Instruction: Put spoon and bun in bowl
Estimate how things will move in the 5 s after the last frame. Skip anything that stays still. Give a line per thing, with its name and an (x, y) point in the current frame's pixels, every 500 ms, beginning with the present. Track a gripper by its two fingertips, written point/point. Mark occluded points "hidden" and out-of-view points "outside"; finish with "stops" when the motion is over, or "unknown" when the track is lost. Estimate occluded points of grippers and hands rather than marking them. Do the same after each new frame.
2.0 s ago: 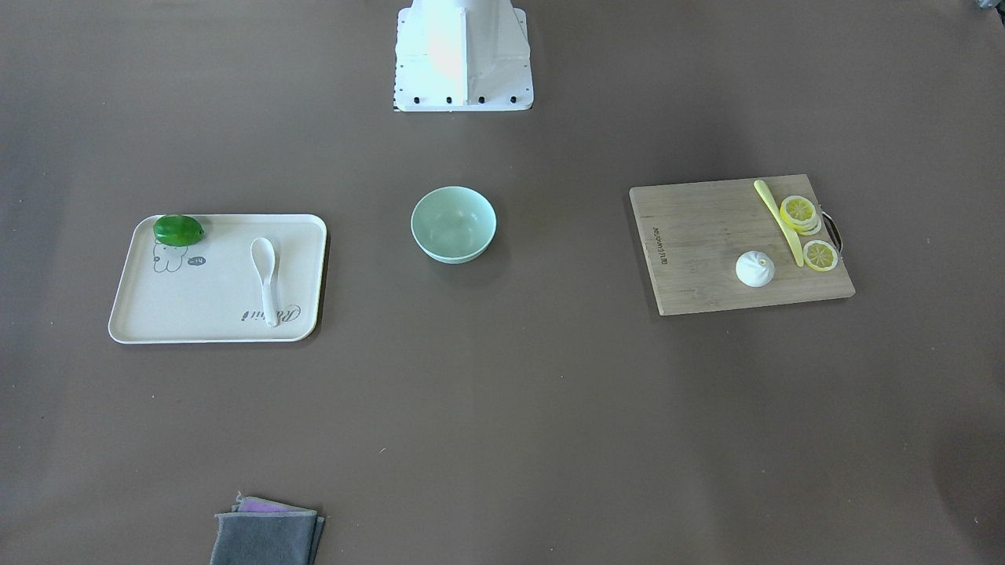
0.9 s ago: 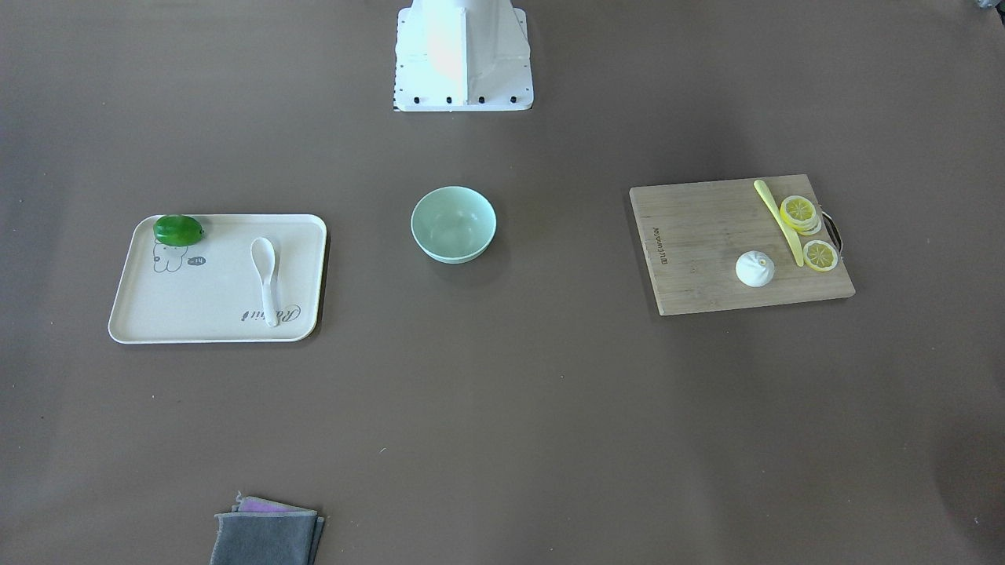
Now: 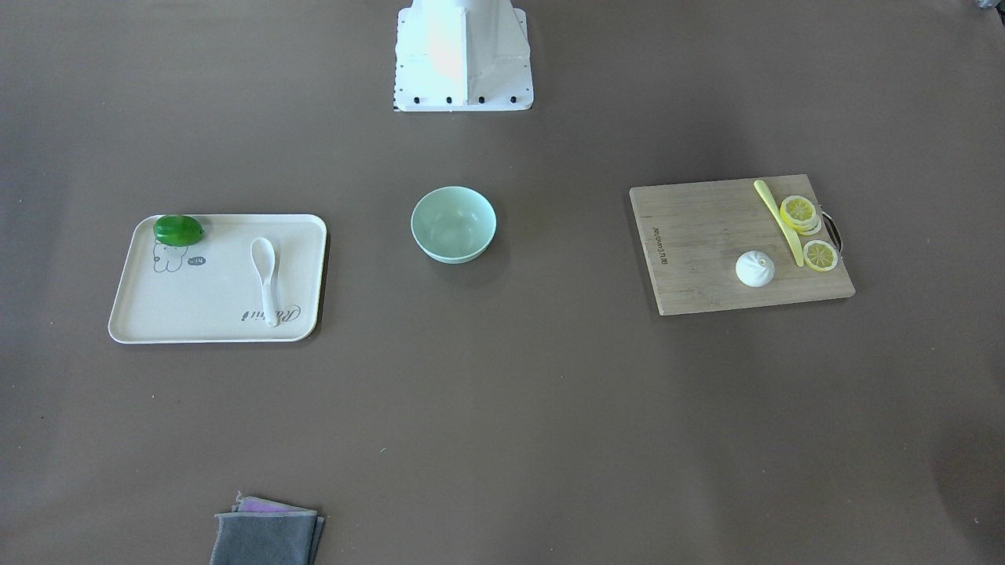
white ceramic spoon: (265, 276) (265, 276) (265, 276) (265, 276) (265, 276) (265, 276) (265, 276) (263, 276) (262, 276) (279, 267) (322, 246)
robot's left gripper: outside outside outside/(999, 231) (986, 275)/(918, 258) (927, 287)/(863, 268) (903, 286)/(841, 264) (903, 284)/(841, 263) (903, 284)/(842, 263) (903, 285)/(842, 264) (902, 284)/(841, 262) (853, 282)/(797, 259)
robot's right gripper: outside outside outside (13, 287)/outside (145, 294)/(81, 317) (241, 285)/(184, 307) (284, 286)/(230, 307) (291, 292)/(246, 308) (271, 294)/(259, 298) (270, 289)/(260, 291) (324, 262)/(313, 264)

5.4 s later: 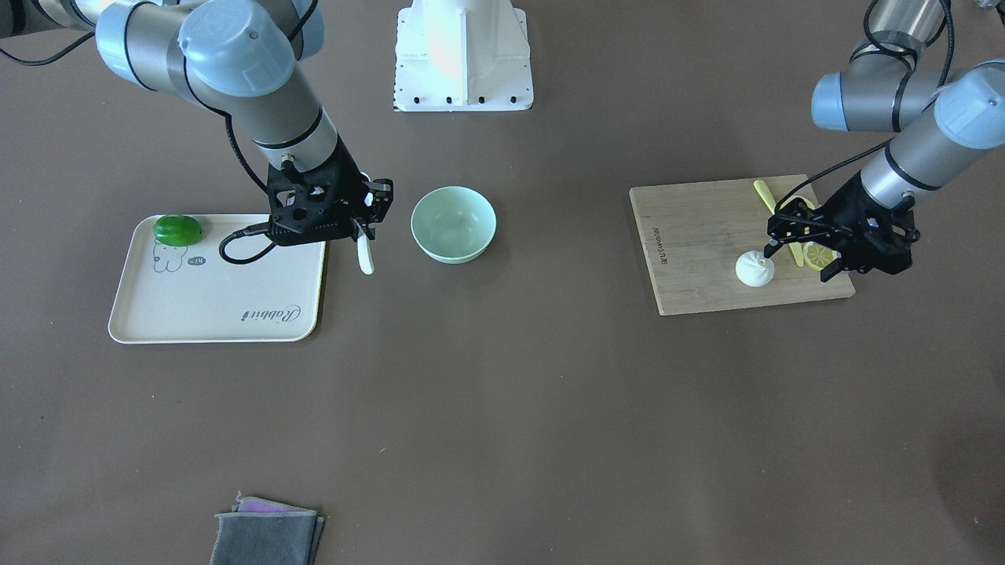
white ceramic spoon: (360, 228) (382, 218) (401, 212) (416, 211) (432, 218) (448, 232) (460, 242) stops
white steamed bun: (755, 268) (755, 268) (755, 267) (752, 261) (754, 262) (760, 269) (737, 269) (642, 256) (546, 243) (480, 233) (453, 228)
robot's left gripper: (819, 276)/(767, 254) (801, 273)/(752, 253) (774, 268)/(743, 254) (746, 253)/(741, 251) (772, 261)/(767, 259) (775, 267)/(771, 266) (774, 268)/(770, 266) (718, 271)/(714, 270) (552, 242)/(547, 240) (474, 230)/(470, 229) (453, 226)/(449, 225)
robot's right gripper: (371, 238)/(360, 239) (396, 225)/(385, 227) (409, 220)/(398, 222) (423, 217)/(412, 219) (445, 239)/(435, 241) (463, 249)/(453, 250) (479, 236)/(444, 242) (456, 217)/(397, 227) (335, 248)/(272, 263) (247, 270)/(181, 291) (223, 279)/(156, 299)

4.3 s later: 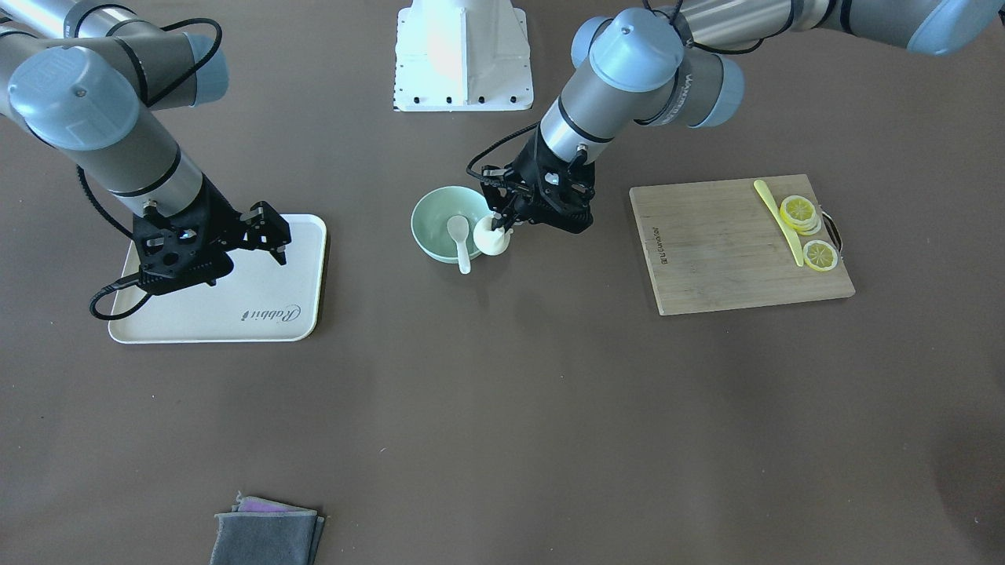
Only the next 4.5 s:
white steamed bun: (492, 235) (465, 230) (438, 224) (450, 222) (462, 220) stops
robot's left gripper: (500, 230)/(495, 228) (456, 228)/(452, 227) (465, 225)/(437, 216) (498, 217)/(445, 199) (682, 249)/(621, 231) (936, 243)/(867, 237) outside outside stops
robot's right gripper: (279, 263)/(214, 282) (227, 277)/(159, 297) (221, 280)/(153, 299) (208, 277)/(139, 293) (114, 282)/(39, 295) outside outside outside stops

